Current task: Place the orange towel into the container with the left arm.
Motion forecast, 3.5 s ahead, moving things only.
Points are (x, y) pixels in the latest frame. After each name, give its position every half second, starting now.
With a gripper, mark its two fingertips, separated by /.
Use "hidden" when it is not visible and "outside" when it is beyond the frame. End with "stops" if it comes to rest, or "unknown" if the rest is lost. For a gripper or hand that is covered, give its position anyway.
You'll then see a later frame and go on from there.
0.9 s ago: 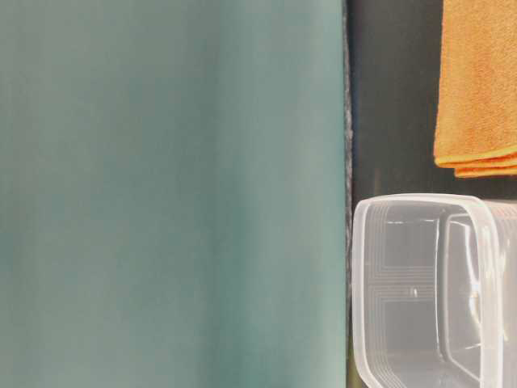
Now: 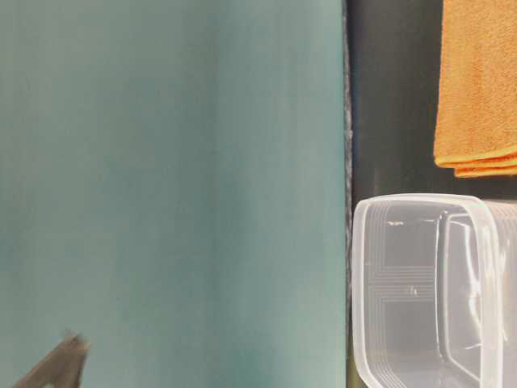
orange towel: (480, 86) (480, 86) (480, 86) (468, 85) (406, 83) (313, 98) (311, 278) (337, 299)
robot gripper: (86, 343)/(72, 336) (205, 184)/(198, 178) (375, 80)/(369, 76) (496, 66)/(490, 62) (394, 65)/(390, 62) (269, 93)/(266, 90) (278, 293)/(274, 289) (305, 323)/(302, 316)

